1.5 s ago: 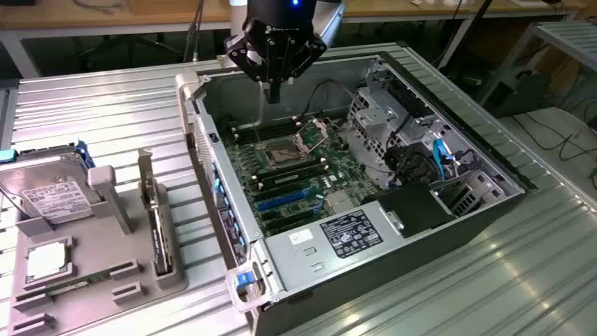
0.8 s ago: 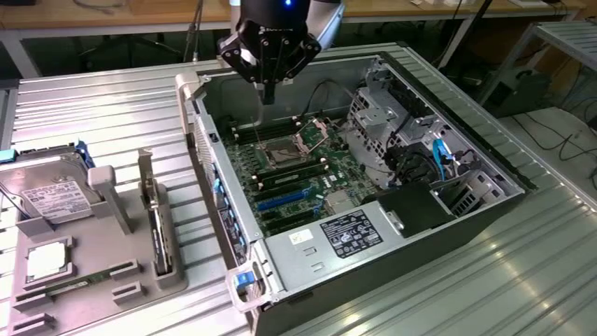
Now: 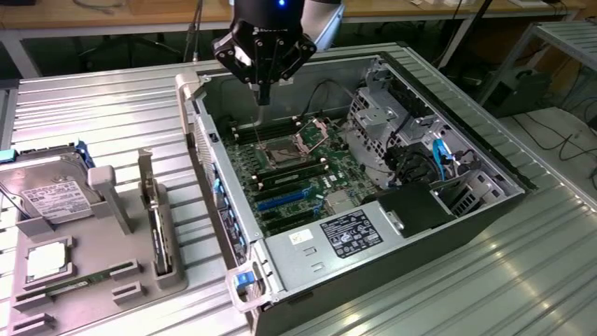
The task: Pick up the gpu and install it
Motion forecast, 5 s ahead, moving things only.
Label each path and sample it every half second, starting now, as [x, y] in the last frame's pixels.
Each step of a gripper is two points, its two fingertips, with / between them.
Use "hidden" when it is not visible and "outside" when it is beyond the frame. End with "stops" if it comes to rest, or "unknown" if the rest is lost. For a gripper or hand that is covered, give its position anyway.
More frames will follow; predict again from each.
gripper: [262, 101]/[262, 101] [260, 101]/[260, 101] [257, 102]/[257, 102] [255, 102]/[255, 102] [254, 103]/[253, 103] [252, 103]/[251, 103] [250, 103]/[250, 104] [247, 104]/[247, 104] [245, 106]/[245, 106] [242, 108]/[242, 108] [237, 110]/[237, 111]

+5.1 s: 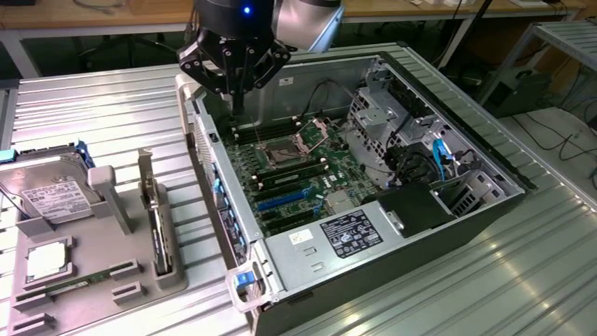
gripper: [237, 111]/[236, 111] [234, 113]/[234, 113] [231, 115]/[231, 115] [226, 117]/[226, 117] [221, 119]/[220, 119] [213, 122]/[213, 122] [206, 125]/[205, 125] [198, 128]/[197, 129] [190, 132]/[189, 132] [182, 135]/[182, 135] [173, 138]/[172, 138]

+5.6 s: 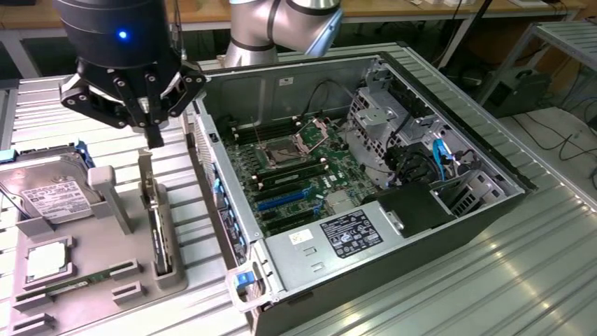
gripper: [155, 143]/[154, 143] [144, 147]/[144, 147] [138, 155]/[137, 155] [132, 157]/[131, 157] [123, 160]/[122, 161] [121, 161]/[120, 161] [121, 161]/[120, 161] [121, 161]/[120, 161] [129, 159]/[111, 164] [138, 156]/[102, 165] [144, 153]/[93, 166]

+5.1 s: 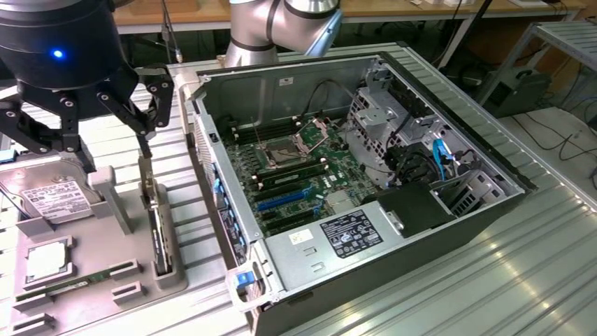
gripper: [144, 153]/[93, 166] [145, 154]/[94, 167] [146, 156]/[95, 168] [147, 158]/[97, 171] [148, 161]/[99, 173] [149, 164]/[100, 176] [149, 165]/[101, 177] [149, 166]/[100, 178] [148, 168]/[99, 179] [148, 170]/[100, 182] [150, 175]/[103, 187]

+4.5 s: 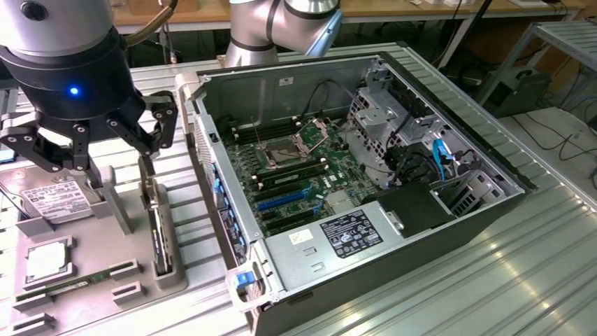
gripper: [148, 170]/[100, 182] [150, 175]/[103, 187] [152, 180]/[106, 191] [154, 182]/[109, 194] [155, 185]/[110, 196] [155, 186]/[111, 198] [156, 188]/[112, 199] [159, 189]/[116, 201] [161, 191]/[118, 202] [163, 193]/[121, 205] [165, 196]/[124, 207]

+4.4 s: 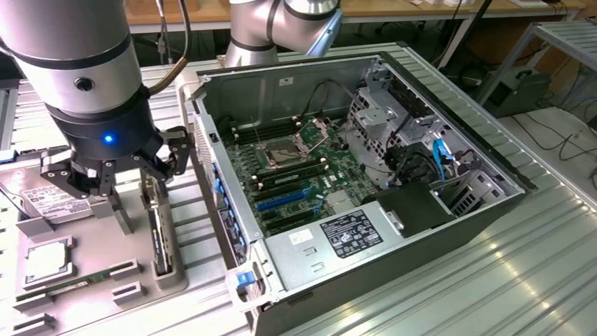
gripper: [162, 193]/[120, 204] [165, 196]/[123, 207] [168, 197]/[127, 208] [170, 199]/[130, 210] [171, 201]/[131, 212] [172, 203]/[132, 214] [173, 206]/[133, 217] [173, 208]/[134, 219] [173, 210]/[135, 221] [174, 212]/[135, 223] [175, 215]/[136, 226]

